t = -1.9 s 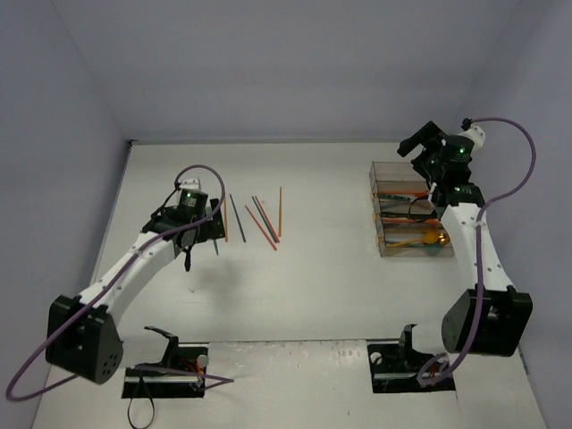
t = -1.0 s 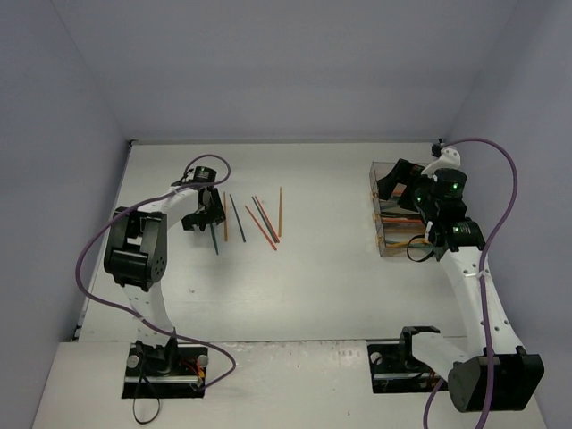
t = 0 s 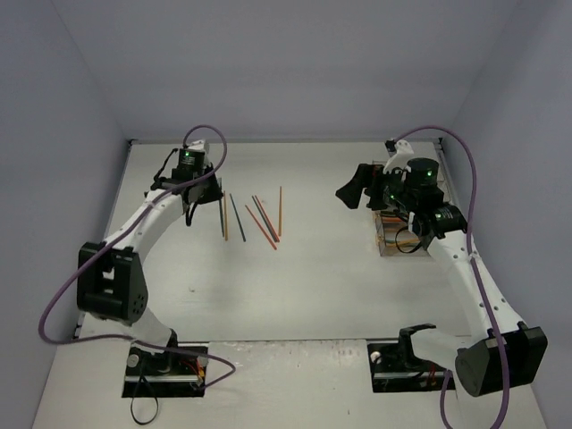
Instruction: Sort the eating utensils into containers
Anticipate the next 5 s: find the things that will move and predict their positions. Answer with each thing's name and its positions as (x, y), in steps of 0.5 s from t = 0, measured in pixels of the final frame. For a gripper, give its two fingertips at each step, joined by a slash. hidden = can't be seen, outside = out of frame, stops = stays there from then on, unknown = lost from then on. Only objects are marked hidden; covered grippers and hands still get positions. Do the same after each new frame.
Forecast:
teal plastic fork: (221, 207) (256, 207) (274, 207) (280, 205) (286, 204) (317, 187) (388, 168) (404, 172) (401, 181) (404, 193) (405, 196)
robot's left gripper: (221, 196)/(223, 195) (272, 196)/(273, 197) (283, 196)/(284, 198) (284, 196)/(285, 197) (283, 195)/(285, 197) (256, 193)/(282, 213) (189, 206)/(222, 212) (188, 215)/(221, 221) (186, 214)/(220, 220) (186, 214)/(220, 220) (189, 218)/(222, 222)
robot's right gripper: (337, 193)/(364, 190) (301, 179)/(324, 176) (281, 179)/(299, 182) (283, 180)/(290, 182) (286, 181)/(287, 181) (324, 164)/(325, 165) (407, 149)/(408, 150) (425, 156)/(425, 158) (417, 168)/(418, 170) (421, 167)/(426, 181) (395, 151)/(412, 163)

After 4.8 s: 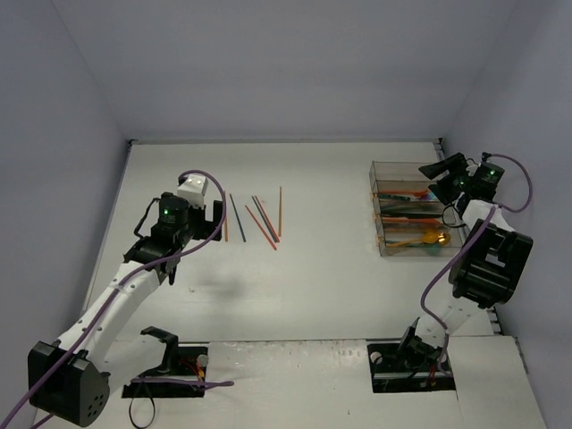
orange chopstick: (280, 212) (280, 212) (280, 212) (280, 212) (280, 212) (284, 210) (316, 201) (385, 166) (400, 165) (399, 172) (401, 174)
robot's left gripper: (188, 214)/(221, 220) (185, 224)/(218, 226) (163, 230)/(199, 230) (156, 236)/(193, 236) stops
robot's right gripper: (420, 168)/(429, 185) (326, 165)/(351, 167) (283, 209)/(304, 207) (281, 214)/(294, 214) (279, 213)/(290, 213) (280, 214)/(287, 214) (311, 211)/(313, 211) (378, 159)/(380, 161) (407, 163)/(408, 165) (401, 166)/(402, 168) (402, 162)/(405, 175)

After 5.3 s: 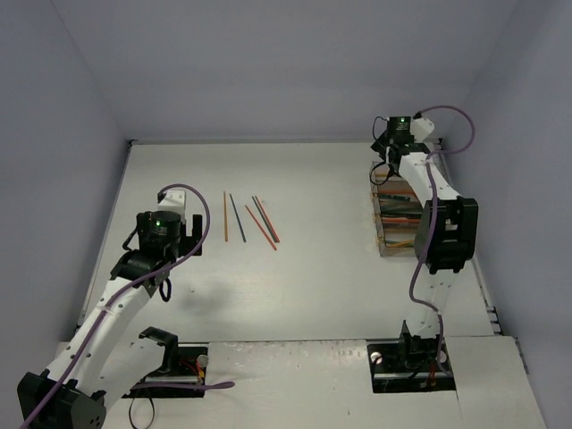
red-orange chopstick: (267, 219) (267, 219) (267, 219) (267, 219) (268, 219) (270, 219) (276, 218) (277, 217) (302, 204) (350, 178) (398, 153)
robot's right gripper: (379, 149)/(395, 162) (293, 196)/(313, 191) (271, 227)/(283, 221) (265, 219)/(275, 214) (266, 218)/(274, 214) (269, 222)/(277, 218) (289, 236)/(293, 233) (284, 232)/(290, 229) (280, 227)/(283, 226) (299, 208)/(301, 207) (385, 155)/(387, 157)

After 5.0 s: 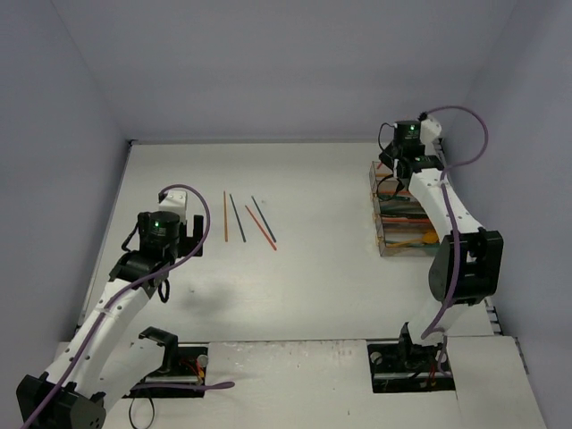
red-orange chopstick: (398, 153) (401, 164) (402, 171) (403, 177) (403, 182) stops
dark teal chopstick: (264, 219) (264, 219) (264, 219) (264, 219) (264, 219) (264, 219) (264, 219) (267, 217) (320, 173) (411, 156) (410, 173)
robot's right gripper: (385, 155)/(387, 157) (397, 167)/(397, 170) (397, 170)/(398, 172) (384, 152)/(394, 168) (304, 186)/(325, 185) (269, 229)/(281, 222) (266, 230)/(274, 225) (268, 227)/(270, 226) (333, 165)/(335, 165) (406, 160)/(407, 162) (402, 170)/(402, 172)

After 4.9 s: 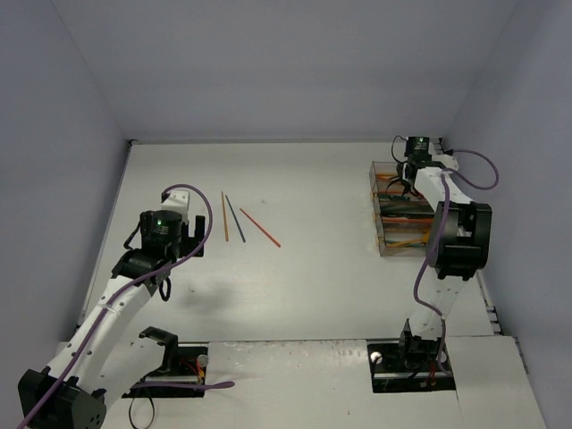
red-orange chopstick: (260, 228) (260, 228) (260, 228) (260, 228) (260, 228) (261, 226) (266, 215) (291, 191) (407, 147) (405, 168) (402, 181)
robot's right gripper: (403, 174)/(404, 176) (400, 166)/(401, 170) (386, 157)/(396, 171) (297, 196)/(317, 190) (271, 240)/(286, 228) (261, 240)/(273, 229) (258, 237)/(260, 235) (278, 205)/(280, 203) (400, 146)/(402, 148) (400, 170)/(400, 173) (395, 158)/(400, 172)

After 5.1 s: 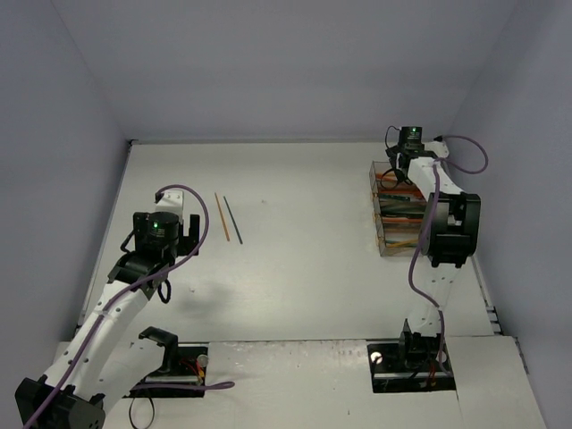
dark blue chopstick: (233, 220) (233, 220) (233, 220) (233, 220) (237, 218) (288, 207) (334, 177) (399, 163) (398, 175) stops
robot's left gripper: (151, 235)/(188, 237) (151, 235)/(187, 236) (136, 237)/(175, 233) (135, 239)/(173, 234) (135, 239)/(174, 234) (136, 239)/(174, 234) (137, 239)/(175, 235) (137, 239)/(175, 235) (139, 238)/(177, 235) (142, 238)/(180, 236) (164, 234)/(199, 230)
robot's right gripper: (392, 158)/(398, 173) (296, 168)/(315, 168) (242, 233)/(256, 225) (231, 229)/(243, 222) (235, 225)/(239, 223) (276, 215)/(278, 214) (340, 171)/(343, 171) (399, 161)/(401, 163) (402, 170)/(403, 172) (397, 168)/(399, 177) (392, 145)/(402, 165)

